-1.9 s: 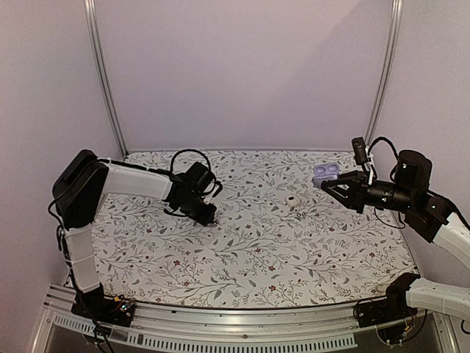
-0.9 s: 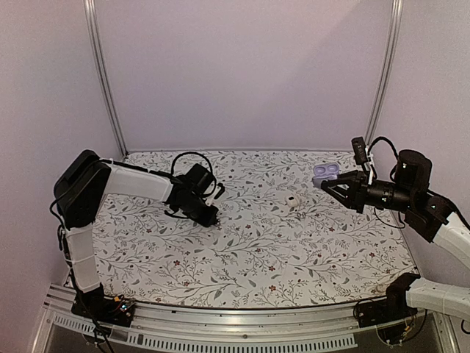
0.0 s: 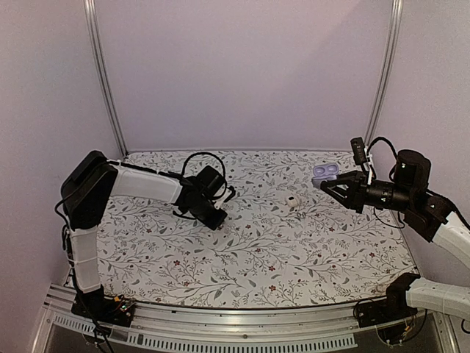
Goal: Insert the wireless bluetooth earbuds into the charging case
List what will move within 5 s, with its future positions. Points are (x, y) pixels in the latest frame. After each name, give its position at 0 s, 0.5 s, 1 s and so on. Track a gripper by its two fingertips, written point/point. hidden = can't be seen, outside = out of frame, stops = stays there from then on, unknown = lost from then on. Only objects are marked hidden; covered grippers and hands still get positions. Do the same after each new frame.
small shiny earbud: (220, 227) (218, 228) (217, 228) (219, 228) (221, 228) (224, 229) (226, 230) (221, 236) (218, 238) stops
robot's left gripper: (219, 223)/(219, 224) (216, 224)/(216, 224) (214, 214)/(216, 215) (212, 224)/(216, 226) (217, 226)/(220, 228) (218, 226)/(222, 229) (225, 230)/(225, 231) (221, 234)/(221, 234) (216, 230)/(217, 232) (211, 235)/(217, 239) (214, 235)/(216, 237)

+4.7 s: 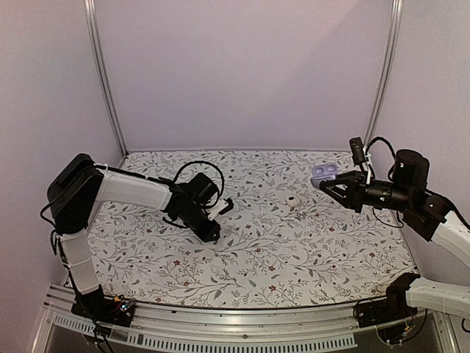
purple charging case: (323, 176) (323, 176) (323, 176) (322, 176) (322, 176) (322, 176) (322, 176) (318, 174) (307, 173) (292, 175) (282, 175)
small shiny earbud: (216, 240) (217, 237) (217, 232) (215, 236) (215, 237) (216, 233) (222, 226) (230, 190) (229, 185) (246, 183) (269, 182)
robot's left gripper: (213, 234)/(218, 239) (214, 236)/(216, 238) (216, 230)/(218, 232) (212, 235)/(215, 236) (212, 234)/(217, 237) (215, 232)/(217, 233) (222, 224)/(224, 225) (229, 188)/(229, 189) (224, 185)/(223, 186) (241, 179)/(241, 180) (268, 183)/(269, 185)
robot's right gripper: (321, 185)/(323, 182) (321, 185)/(323, 182) (321, 185)/(323, 182) (320, 186)/(322, 183) (320, 186)/(322, 183) (320, 186)/(322, 183) (320, 187)/(322, 184) (315, 184)/(317, 180) (305, 183)/(307, 177) (289, 186)/(291, 179) (277, 188)/(279, 180)

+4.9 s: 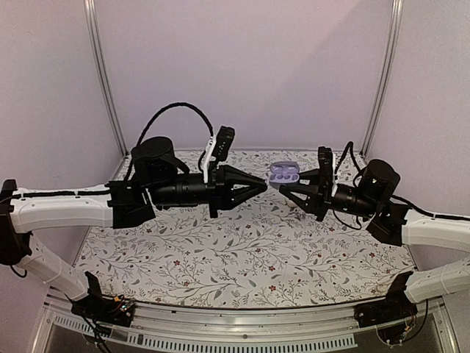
purple charging case: (284, 175) (275, 175) (270, 176) (269, 175) (269, 173) (270, 172) (269, 173) (268, 176) (264, 183) (260, 192) (257, 198)
small shiny earbud: (267, 183) (276, 177) (277, 177) hidden hidden hidden hidden hidden (274, 184) (269, 193) (266, 198)
robot's left gripper: (264, 184)/(265, 186) (273, 177)/(274, 178) (273, 173)/(274, 175) (275, 172)/(276, 173) (276, 172)/(278, 173) (275, 170)/(279, 173) (272, 172)/(277, 176) (253, 173)/(259, 182) (248, 168)/(252, 180) (254, 187)/(256, 196) (248, 174)/(255, 196)
robot's right gripper: (280, 188)/(283, 179) (269, 188)/(273, 180) (264, 189)/(268, 181) (264, 187)/(269, 180) (263, 185)/(268, 179) (264, 183)/(269, 177) (264, 181)/(270, 175) (266, 178)/(270, 171) (260, 197)/(263, 188) (256, 208)/(257, 199) (253, 213)/(255, 204)

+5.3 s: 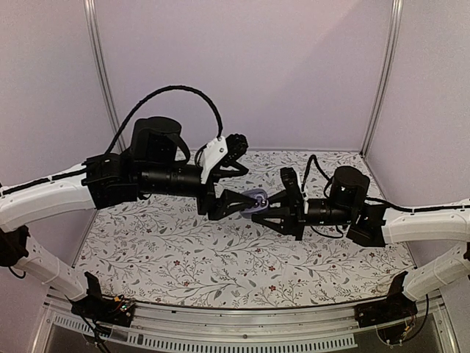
purple charging case: (255, 202) (254, 204) (253, 206) (262, 201) (290, 181) (322, 170) (339, 167) (342, 168) stops
small shiny earbud: (264, 202) hidden hidden hidden (304, 175) (327, 170) (344, 168) (347, 170) stops
robot's left gripper: (247, 172)/(255, 202) (253, 177)/(260, 206) (253, 180)/(262, 207) (252, 175)/(260, 205) (230, 161)/(242, 177) (266, 192)/(274, 203) (297, 195)/(302, 207) (302, 206)/(307, 217) (302, 213)/(306, 222) (301, 217)/(303, 223) (289, 223)/(292, 231)
robot's right gripper: (252, 218)/(253, 209) (251, 221)/(251, 211) (251, 222)/(251, 213) (251, 222)/(251, 212) (279, 196)/(280, 189) (321, 175)/(325, 172) (335, 173)/(339, 172) (338, 173)/(342, 171) (337, 176)/(341, 175) stops

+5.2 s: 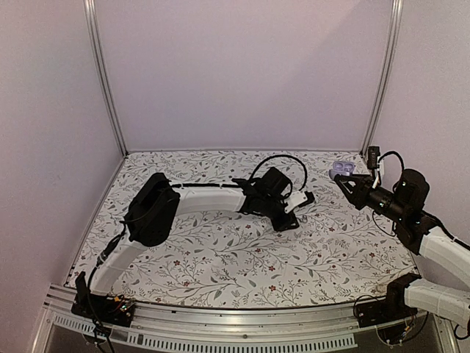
small shiny earbud: hidden hidden hidden hidden (256, 234) (236, 240) (228, 241) (227, 241) (227, 240) (225, 239) (219, 233)
robot's left gripper: (293, 218)/(297, 227) (302, 216)/(306, 225) (305, 216)/(308, 222) (295, 222)/(297, 226) (262, 230)/(263, 232) (233, 232)/(235, 235) (222, 236)/(227, 239) (213, 226)/(221, 231) (213, 224)/(225, 236) (217, 231)/(227, 245) (212, 223)/(222, 232)

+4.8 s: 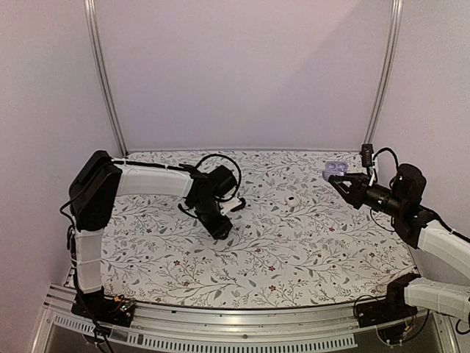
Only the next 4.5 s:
small shiny earbud: (224, 238) (215, 230) (211, 228) (211, 231) (213, 236) (217, 240) (218, 241) (217, 242) (217, 242) hidden
robot's left gripper: (215, 226)/(225, 237) (208, 217)/(217, 223) (204, 210)/(210, 213) (206, 223)/(211, 226) (207, 231)/(212, 235) (215, 238)/(217, 241) (217, 240)/(217, 240) (215, 228)/(216, 228) (213, 234)/(218, 239) (213, 239)/(218, 243)

